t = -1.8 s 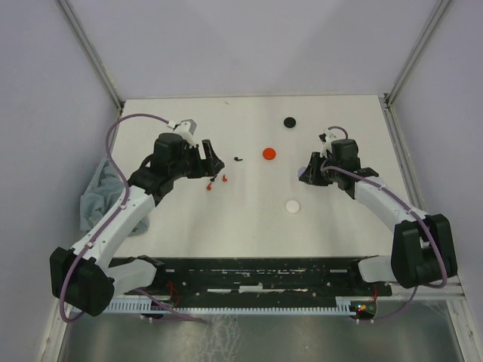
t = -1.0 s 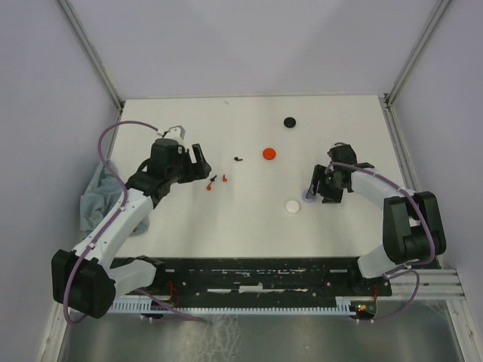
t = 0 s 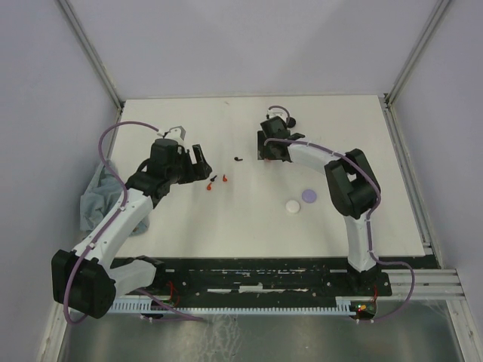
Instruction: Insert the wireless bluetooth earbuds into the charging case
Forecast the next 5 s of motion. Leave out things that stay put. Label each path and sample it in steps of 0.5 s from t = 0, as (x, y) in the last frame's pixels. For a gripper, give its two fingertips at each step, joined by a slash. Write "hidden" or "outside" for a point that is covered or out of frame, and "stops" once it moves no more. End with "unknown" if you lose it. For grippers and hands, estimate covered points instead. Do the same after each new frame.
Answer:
red round charging case: (269, 154) hidden hidden (248, 157) (240, 156) (238, 157) (237, 153) (240, 157) stops
robot's left gripper: (189, 172)/(210, 169) (194, 175)/(213, 171) (209, 162)/(225, 158) (223, 153)/(234, 150) (231, 151)/(238, 149) (236, 153)/(238, 152) (234, 148)/(237, 150) (239, 154)/(240, 159) (241, 153)/(242, 158) (243, 152)/(243, 158) (239, 146)/(243, 161)
robot's right gripper: (264, 155)/(281, 154) (265, 155)/(277, 154) (265, 163)/(277, 161) (246, 163)/(257, 155) (233, 163)/(243, 152) (232, 163)/(242, 151) (245, 163)/(255, 145) (245, 168)/(248, 151) (243, 169)/(243, 158) (242, 165)/(242, 159) (242, 163)/(242, 157)

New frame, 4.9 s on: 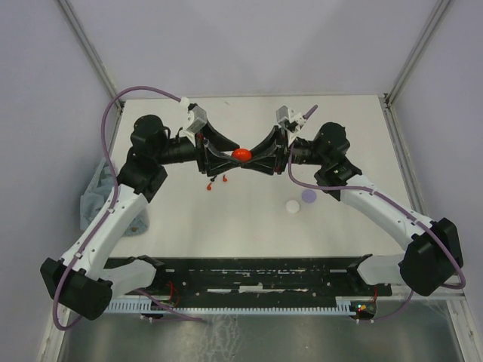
red round charging case: (241, 156) (242, 152) (243, 154) (254, 161) (259, 163) (261, 163) (262, 162) (263, 162) stops
red earbud: (209, 186) (209, 186) (209, 186) (209, 186) (209, 186) (209, 186) (217, 192) (221, 196) stops
robot's left gripper: (240, 147)/(243, 161) (235, 141)/(241, 155) (227, 127)/(238, 140) (209, 149)/(225, 152) (198, 182)/(213, 182) (204, 185)/(214, 185) (215, 190)/(218, 191) (215, 195)/(223, 198) (195, 192)/(206, 195) (217, 186)/(230, 189) (229, 188)/(242, 192)
robot's right gripper: (242, 164)/(242, 157) (242, 161)/(242, 155) (243, 163)/(243, 157) (255, 173)/(258, 168) (260, 172)/(263, 167) (261, 171)/(265, 167) (262, 171)/(266, 166) (263, 171)/(266, 166) (263, 171)/(267, 166) stops

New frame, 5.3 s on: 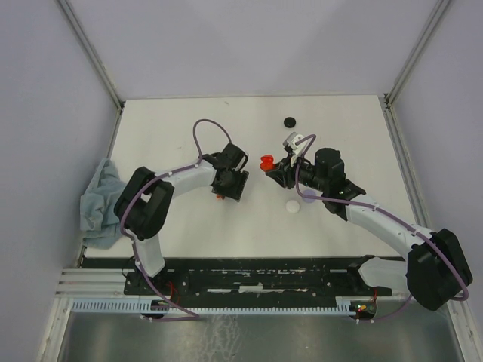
red round charging case: (267, 164) (267, 164) (267, 164) (267, 165) (267, 166) (263, 163) (257, 152) (252, 146) (250, 144) stops
red earbud: (220, 196) (219, 197) (218, 198) (218, 198) (218, 196) (222, 178) (230, 151) hidden hidden hidden hidden
robot's left gripper: (225, 196)/(238, 200) (218, 201)/(232, 205) (215, 187)/(225, 190) (214, 195)/(222, 197) (217, 196)/(220, 197) (221, 175)/(224, 175) (228, 138)/(231, 140) (240, 132)/(243, 134) (248, 137)/(251, 139) (245, 136)/(248, 138) (245, 139)/(247, 141)
robot's right gripper: (267, 172)/(271, 167) (267, 172)/(271, 167) (267, 173)/(271, 169) (268, 173)/(271, 169) (268, 175)/(271, 171) (264, 172)/(267, 168) (257, 160)/(259, 155) (250, 156)/(252, 150) (247, 153)/(250, 147) stops

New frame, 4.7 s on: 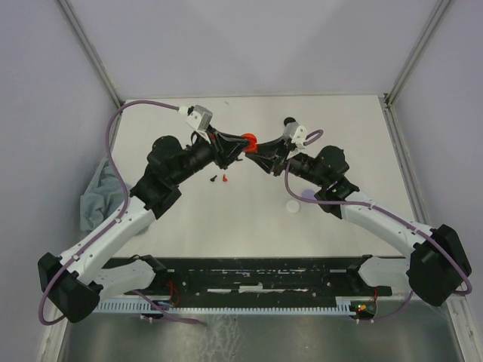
red round charging case: (249, 143) (249, 143) (249, 143) (250, 142) (249, 142) (249, 142) (248, 143) (248, 143) (248, 143) (257, 147) (271, 156)
robot's left gripper: (246, 138)/(248, 140) (243, 141)/(247, 143) (243, 141)/(251, 146) (245, 142)/(253, 147) (248, 148)/(255, 153) (240, 140)/(251, 146) (243, 140)/(253, 146) (245, 144)/(253, 149) (246, 146)/(254, 152) (236, 143)/(246, 146) (223, 162)/(236, 163)
robot's right gripper: (247, 152)/(250, 146) (247, 151)/(251, 145) (247, 151)/(251, 145) (248, 151)/(251, 145) (247, 150)/(251, 145) (247, 151)/(251, 145) (247, 152)/(250, 146) (246, 152)/(250, 146) (246, 151)/(249, 146) (252, 151)/(256, 146) (271, 165)/(276, 161)

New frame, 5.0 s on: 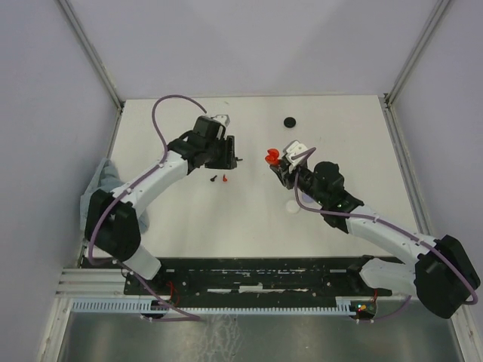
red round charging case: (272, 157) (275, 158) (276, 159) (277, 159) (277, 159) (277, 160) (276, 161) (276, 161) (271, 161) (262, 152) (255, 139)
red earbud: (225, 178) (225, 178) (225, 178) (226, 179) (226, 181) (225, 180) (225, 180) (225, 179) (226, 170) (232, 138) hidden
robot's left gripper: (223, 164)/(235, 165) (221, 169)/(232, 169) (223, 172)/(234, 172) (228, 176)/(238, 177) (229, 182)/(239, 183) (223, 177)/(233, 179) (221, 180)/(229, 181) (224, 179)/(227, 179) (224, 167)/(227, 167) (233, 131)/(236, 131) (248, 132)/(251, 133)
robot's right gripper: (271, 165)/(276, 161) (275, 166)/(279, 162) (276, 167)/(280, 163) (276, 167)/(281, 163) (276, 167)/(281, 163) (276, 168)/(281, 164) (276, 169)/(280, 165) (275, 169)/(279, 165) (270, 170)/(275, 165) (260, 160)/(264, 155) (252, 148)/(256, 143)

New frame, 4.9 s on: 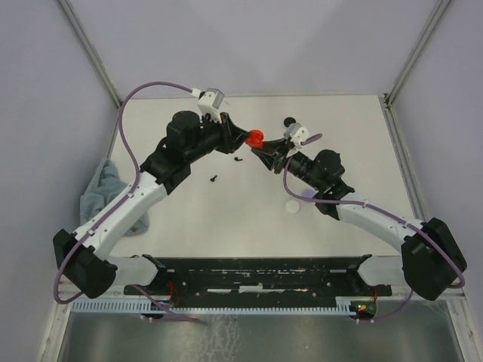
red round charging case: (255, 139) (255, 138) (254, 138) (254, 137) (254, 137) (253, 137) (253, 138) (253, 139) (254, 139) (249, 142) (245, 143)
robot's left gripper: (247, 133)/(249, 133) (251, 128)/(254, 129) (248, 131)/(251, 132) (247, 133)/(250, 134) (246, 128)/(249, 129) (246, 128)/(249, 129) (247, 127)/(250, 128) (247, 131)/(250, 132) (240, 134)/(251, 137) (228, 130)/(238, 135) (243, 138)/(248, 142)
robot's right gripper: (252, 148)/(256, 143) (250, 147)/(254, 142) (250, 147)/(254, 142) (250, 146)/(254, 142) (250, 146)/(254, 141) (250, 146)/(254, 142) (250, 147)/(253, 142) (250, 147)/(254, 142) (250, 147)/(254, 142) (248, 152)/(251, 147) (242, 154)/(245, 148)

